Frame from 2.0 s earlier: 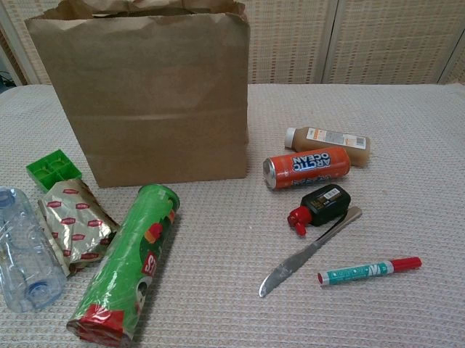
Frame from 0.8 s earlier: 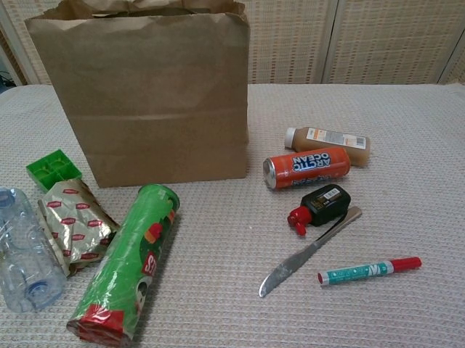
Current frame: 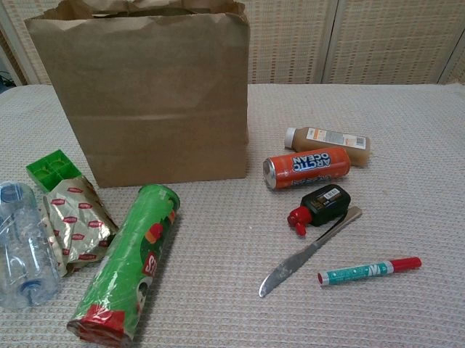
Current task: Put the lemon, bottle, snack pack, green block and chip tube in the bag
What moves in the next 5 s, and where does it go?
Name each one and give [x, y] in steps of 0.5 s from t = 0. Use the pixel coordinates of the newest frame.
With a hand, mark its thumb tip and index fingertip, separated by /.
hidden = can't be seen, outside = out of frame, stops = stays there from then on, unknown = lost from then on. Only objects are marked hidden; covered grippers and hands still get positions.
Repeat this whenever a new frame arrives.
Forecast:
five-fingered robot hand: outside outside outside [54, 3]/[69, 0] [148, 16]/[172, 0] [170, 11]/[200, 0] outside outside [0, 232]/[26, 195] [0, 250]/[40, 225] [4, 250]/[76, 243]

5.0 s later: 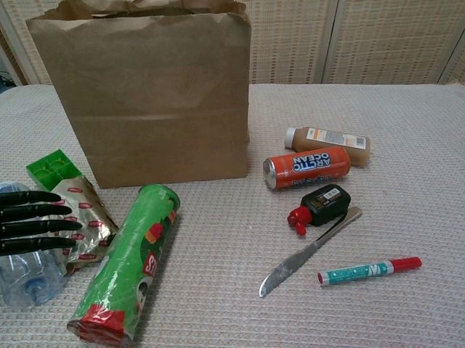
clear plastic bottle: [27, 246] [29, 248] [15, 177] hidden hidden [93, 4] [131, 11] [139, 15] hidden hidden hidden
five-fingered robot hand: [4, 250]/[76, 243] [16, 254]/[86, 252] [3, 181]/[42, 158] outside outside outside outside outside [110, 1]/[142, 0] outside outside

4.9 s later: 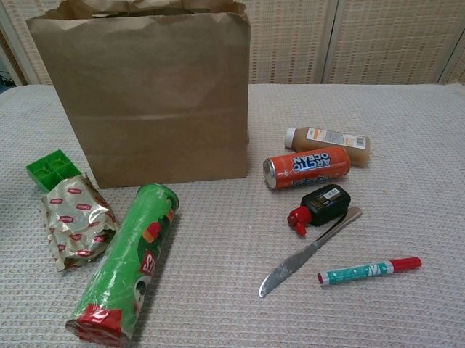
gold foil snack pack: [77, 222] [77, 222] [77, 222] [86, 223] [88, 207] [48, 190] hidden hidden [129, 2] hidden hidden
five-fingered robot hand: outside [0, 199]/[31, 157] [30, 227]/[86, 186] [73, 240]/[133, 210] [83, 215]/[129, 200] [55, 190]/[86, 176] outside outside [134, 0]/[163, 0] [175, 2]/[201, 0] outside

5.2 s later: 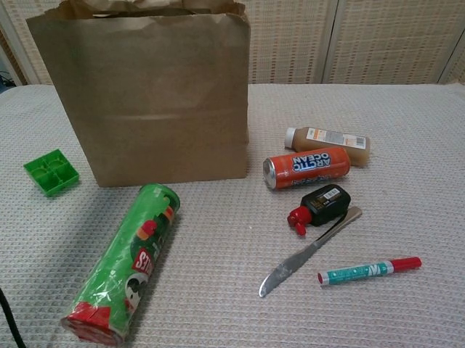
green plastic block: [52, 173] [52, 173] [52, 173] [52, 173] [51, 172] [44, 172] [35, 173] hidden hidden [110, 3] hidden
five-fingered robot hand: outside outside [7, 176]/[29, 124] [32, 203]/[75, 154] [53, 197]/[91, 155] [47, 193]/[78, 162] [39, 193]/[61, 173] outside outside [135, 10]/[161, 0] [175, 25]/[200, 0]

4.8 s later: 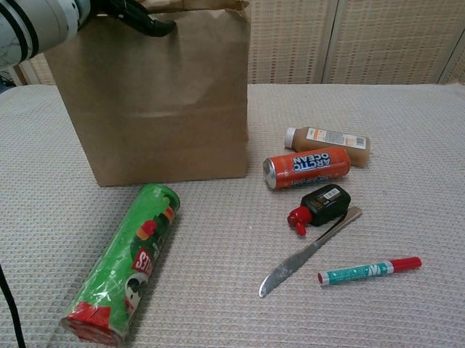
green chip tube: [124, 265] [124, 265] [124, 265] [124, 265] [124, 265] [124, 265] [128, 265] [125, 272] [88, 235] [6, 151] [8, 28]
five-fingered robot hand: [175, 25]/[200, 0] outside outside [0, 228]/[54, 216] [19, 287]/[91, 282] [65, 288]/[137, 295] [97, 277]/[168, 291] [94, 284]/[159, 298] [51, 253]/[121, 253] [0, 165]/[42, 156] outside

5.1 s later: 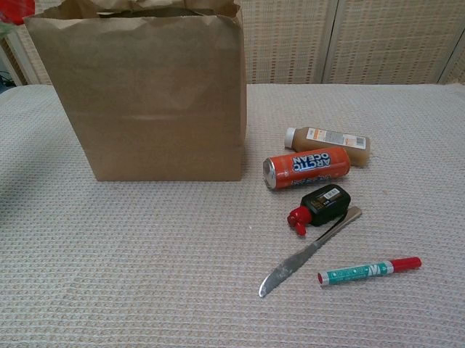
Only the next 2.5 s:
green chip tube: [9, 4] [76, 0] [125, 1] [164, 16] hidden hidden
brown paper bag: [147, 88] [158, 87] [147, 88] stops

